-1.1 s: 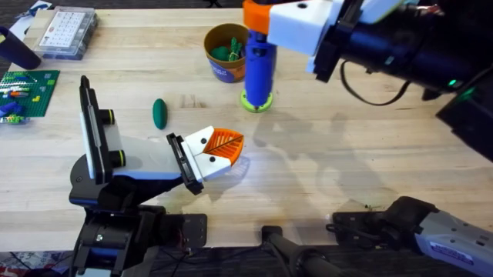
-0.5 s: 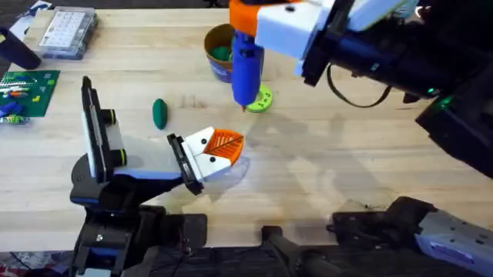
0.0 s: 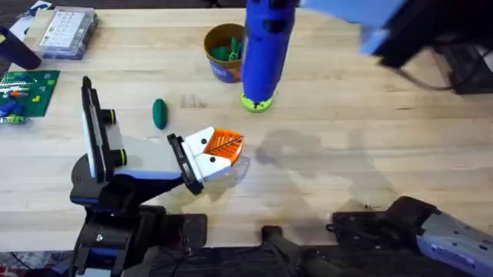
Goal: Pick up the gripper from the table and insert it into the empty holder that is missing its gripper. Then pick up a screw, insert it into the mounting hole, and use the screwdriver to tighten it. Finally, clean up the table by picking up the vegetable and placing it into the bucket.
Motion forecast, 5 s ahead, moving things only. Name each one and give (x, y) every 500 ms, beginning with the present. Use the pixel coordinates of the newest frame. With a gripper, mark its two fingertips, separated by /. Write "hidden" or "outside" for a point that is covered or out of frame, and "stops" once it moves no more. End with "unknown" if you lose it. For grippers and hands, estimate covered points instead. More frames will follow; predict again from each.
blue electric screwdriver: (269, 14) (198, 23) (183, 41) (169, 59) (160, 70) (161, 71) (161, 71) (163, 71) (167, 71) (171, 71) (160, 30)
right gripper: outside (154, 3)/(173, 0) (149, 31)/(164, 15) (143, 59)/(155, 29) (140, 75)/(150, 39) (141, 75)/(150, 39) (141, 75)/(151, 39) (143, 74)/(153, 39) (146, 73)/(156, 40) (149, 72)/(159, 40) (131, 21)/(144, 5)

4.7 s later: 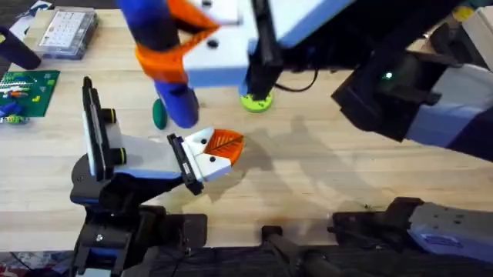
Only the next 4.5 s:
blue electric screwdriver: (158, 48) (162, 18) (250, 14) (264, 31) (273, 42) (274, 43) (275, 44) (275, 45) hidden hidden
left gripper: (243, 135)/(244, 138) (243, 135)/(244, 138) (243, 135)/(244, 138) (243, 135)/(244, 138) (243, 135)/(243, 138) (243, 135)/(243, 138) (242, 134)/(243, 137) (236, 127)/(240, 131) (220, 110)/(230, 118) (209, 101)/(223, 110)
right gripper: (136, 52)/(146, 13) (128, 0)/(143, 0) (230, 2)/(242, 0) (252, 28)/(261, 19) (266, 44)/(272, 31) (267, 45)/(273, 32) (268, 46)/(274, 33) (281, 43)/(289, 28) (311, 45)/(321, 27) (327, 59)/(339, 40)

